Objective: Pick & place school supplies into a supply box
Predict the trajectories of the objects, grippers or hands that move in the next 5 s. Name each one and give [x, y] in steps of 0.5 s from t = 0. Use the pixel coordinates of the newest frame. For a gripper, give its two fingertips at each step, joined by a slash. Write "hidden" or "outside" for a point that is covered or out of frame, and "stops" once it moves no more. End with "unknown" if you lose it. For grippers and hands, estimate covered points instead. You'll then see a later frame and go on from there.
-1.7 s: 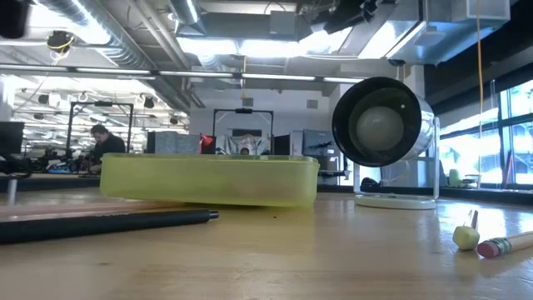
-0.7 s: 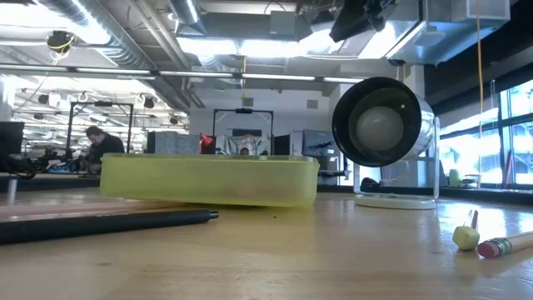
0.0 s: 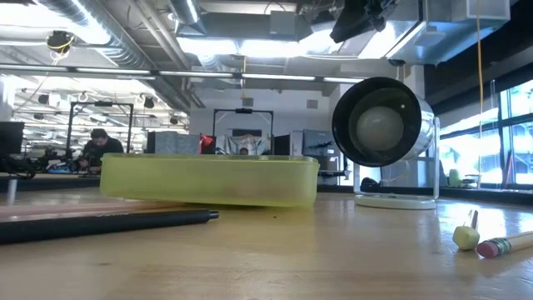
translucent yellow-green supply box: [209, 180] [209, 180] [209, 180] [209, 180] [209, 181] [209, 182] [208, 183] [208, 187] stops
pink pencil: [92, 208] [92, 208] [92, 208] [92, 208] [96, 209] [100, 209] [91, 209] [81, 199] [72, 179] [91, 78] [165, 31]
robot's left gripper: outside outside outside outside outside outside outside outside outside outside [109, 21]/[109, 20]

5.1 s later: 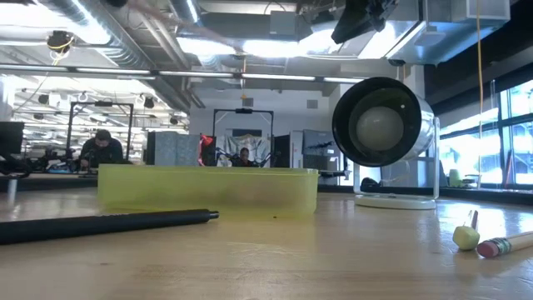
pink pencil: [182, 26] hidden hidden hidden hidden hidden [242, 58] [235, 116] [231, 158] [227, 178] hidden
robot's left gripper: [126, 6]/[126, 5] outside outside outside outside [211, 9]/[211, 7] [194, 62]/[194, 60] [191, 108]/[191, 107] [177, 153]/[177, 153] [171, 173]/[172, 171] [182, 139]/[183, 130]

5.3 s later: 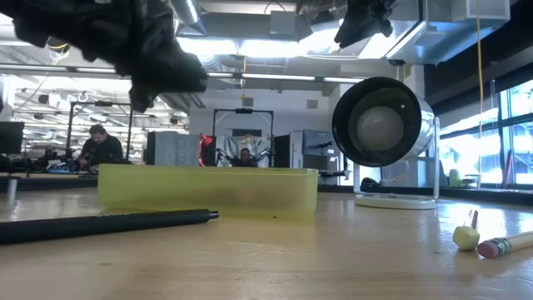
robot's left gripper: [207, 89]/[209, 80] [212, 75]/[215, 59] [213, 87]/[221, 69] [214, 92]/[222, 77] [211, 100]/[221, 87] [209, 102]/[220, 89] [207, 103]/[218, 90] [198, 121]/[210, 113] [217, 152]/[226, 148] [225, 176]/[234, 174] [220, 190]/[226, 191]
robot's right gripper: [334, 44]/[339, 49] [335, 46]/[339, 50] [320, 52]/[322, 55] [298, 71]/[306, 75] [277, 92]/[280, 95] [264, 138]/[262, 137] [261, 167]/[261, 167] [261, 171]/[261, 170] [264, 173]/[265, 173] [267, 169]/[270, 173] [267, 168]/[270, 173]

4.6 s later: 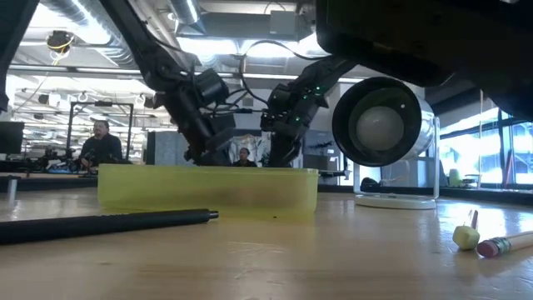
robot's left gripper: [225, 179]/[233, 178] [222, 192]/[227, 193] [223, 194]/[224, 194] [214, 200]/[214, 200] [206, 203]/[207, 203] [197, 199]/[198, 199] [200, 177]/[200, 177] [196, 135]/[197, 135] [193, 107]/[193, 107] [168, 159]/[168, 158] [162, 186]/[161, 185]
robot's right gripper: [267, 169]/[271, 173] [267, 168]/[270, 173] [266, 168]/[270, 173] [271, 170]/[274, 175] [274, 172]/[277, 176] [274, 172]/[277, 177] [273, 171]/[276, 176] [269, 135]/[273, 140] [283, 78]/[290, 88] [303, 32]/[307, 46] [388, 37]/[378, 59]

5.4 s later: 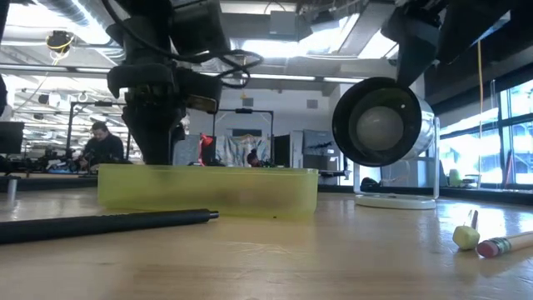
orange pencil with yellow eraser cap: [469, 230] [469, 230] [469, 230] [469, 230] [473, 230] [491, 231] [425, 155] [338, 59] [240, 57] [230, 133] [222, 153]
wooden pencil with pink eraser: [506, 245] [506, 245] [510, 247] [517, 249] stops
robot's left gripper: [165, 184]/[163, 181] [184, 133]/[181, 123] [179, 121]/[176, 111] [181, 119]/[179, 108] [182, 119]/[180, 109] [183, 114]/[182, 104] [175, 83]/[172, 69] [160, 28]/[153, 5] [107, 17]/outside [98, 12]/outside [98, 12]/outside
robot's right gripper: [441, 58]/[401, 85] [469, 135]/[394, 139] [485, 189]/[390, 176] [501, 247]/[397, 218] [499, 256]/[431, 238] [479, 252]/[458, 247] [432, 171]/[424, 170] [252, 13]/[252, 17] outside [175, 93]/[177, 96] [175, 123]/[178, 126]

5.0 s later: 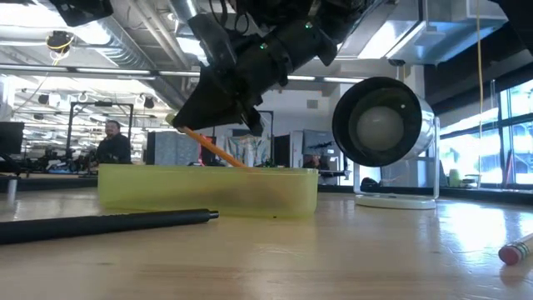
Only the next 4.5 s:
orange pencil with yellow eraser cap: [222, 153] [222, 156] [222, 170] [233, 200] stops
robot's left gripper: [98, 12]/outside [98, 12]/outside [98, 12]/outside [105, 3]/outside outside [216, 91]/[220, 76] [227, 91]/[237, 67] [221, 98]/[248, 60] [176, 163]/[204, 147] [171, 223]/[199, 226]
robot's right gripper: [175, 123]/[178, 126] [175, 125]/[178, 128] [172, 122]/[181, 131] [239, 71]/[243, 79] [346, 43]/[343, 52] [399, 70]/[393, 78] stops

